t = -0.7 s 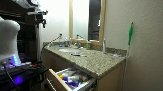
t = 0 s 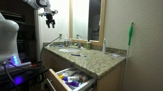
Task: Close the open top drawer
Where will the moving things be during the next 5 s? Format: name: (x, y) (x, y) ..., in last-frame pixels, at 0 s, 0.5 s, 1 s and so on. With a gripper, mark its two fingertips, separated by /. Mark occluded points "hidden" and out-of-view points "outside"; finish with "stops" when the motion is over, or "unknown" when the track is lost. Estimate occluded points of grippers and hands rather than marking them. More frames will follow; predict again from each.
wooden drawer with metal handle: (69, 81) (69, 81) (69, 81) (69, 81) (69, 81) (69, 81) (69, 81) (69, 81) (72, 81) (75, 80) (79, 79)
black robot gripper: (49, 28)/(54, 28) (58, 30)/(61, 29) (66, 32)/(68, 31) (67, 39)/(69, 39) (69, 47)/(70, 46) (63, 53)/(66, 54) (58, 58)/(63, 59) (45, 74)/(56, 68) (44, 87)/(57, 78) (53, 89)/(62, 79) (61, 86)/(68, 76)

